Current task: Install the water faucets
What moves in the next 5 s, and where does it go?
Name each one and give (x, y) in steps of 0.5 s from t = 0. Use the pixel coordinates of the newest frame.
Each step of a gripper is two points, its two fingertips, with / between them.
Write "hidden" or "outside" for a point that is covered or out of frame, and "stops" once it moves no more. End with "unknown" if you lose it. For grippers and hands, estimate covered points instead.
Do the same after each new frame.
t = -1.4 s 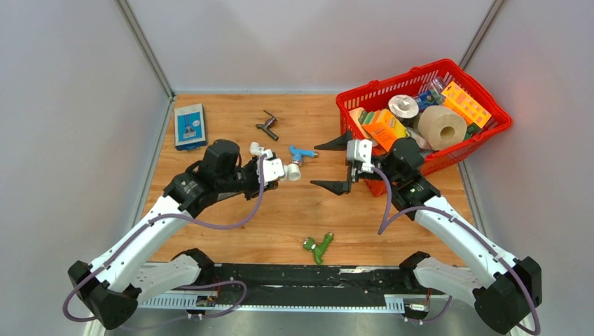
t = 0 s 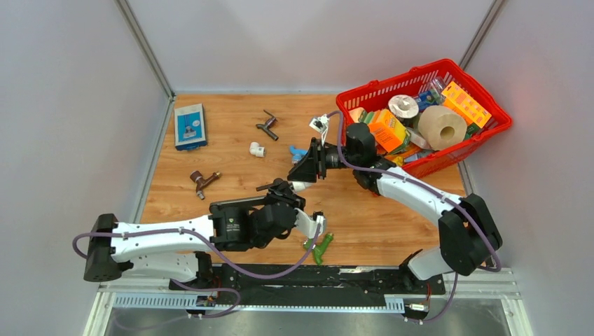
dark metal long-spout faucet: (260, 197) (255, 191) (249, 185) (254, 189) (251, 187) (254, 181) (254, 185) (254, 189) (253, 191) (252, 193) (248, 195)
white plastic elbow fitting: (300, 185) (296, 175) (293, 166) (304, 179) (300, 179) (299, 177) (298, 179) (297, 180) (297, 180) (297, 179) (291, 176)
robot's left gripper: (287, 184)/(287, 191) (280, 178)/(282, 186) (280, 177)/(281, 186) (292, 186)/(291, 195) (283, 182)/(285, 192) (278, 169)/(279, 175) (267, 162)/(271, 170) (285, 179)/(286, 187) (289, 180)/(290, 189) (282, 179)/(285, 188) (279, 173)/(283, 182)
robot's right gripper: (287, 177)/(288, 173) (290, 159)/(296, 147) (307, 175)/(309, 147) (303, 195)/(299, 171) (292, 190)/(291, 179) (284, 175)/(288, 169) (295, 164)/(304, 138) (302, 191)/(300, 161) (291, 184)/(290, 174) (286, 188)/(286, 176) (284, 181)/(285, 166)

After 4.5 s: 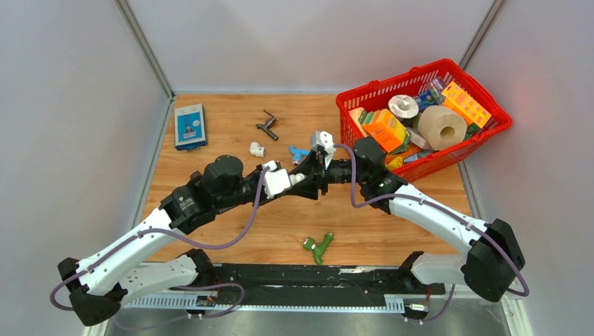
dark metal long-spout faucet: (252, 193) (248, 195) (245, 197) (247, 192) (249, 188) (241, 195) (253, 208) stops
white plastic elbow fitting: (297, 179) (291, 176) (288, 175) (289, 171) (289, 166) (262, 156) (250, 165) (251, 172) stops
robot's left gripper: (282, 179)/(285, 188) (279, 173)/(283, 182) (276, 181)/(279, 189) (277, 177)/(280, 185) (273, 170)/(277, 178) (243, 166)/(250, 168) (250, 177)/(255, 176) (238, 173)/(252, 169) (203, 144)/(223, 141) (175, 159)/(199, 159) (165, 171)/(189, 168)
robot's right gripper: (286, 188)/(286, 176) (284, 181)/(286, 166) (291, 185)/(291, 161) (288, 185)/(287, 176) (284, 179)/(286, 170) (317, 163)/(336, 142) (339, 163)/(364, 146) (350, 162)/(377, 146) (382, 156)/(414, 151) (412, 162)/(447, 163) (417, 161)/(451, 164)

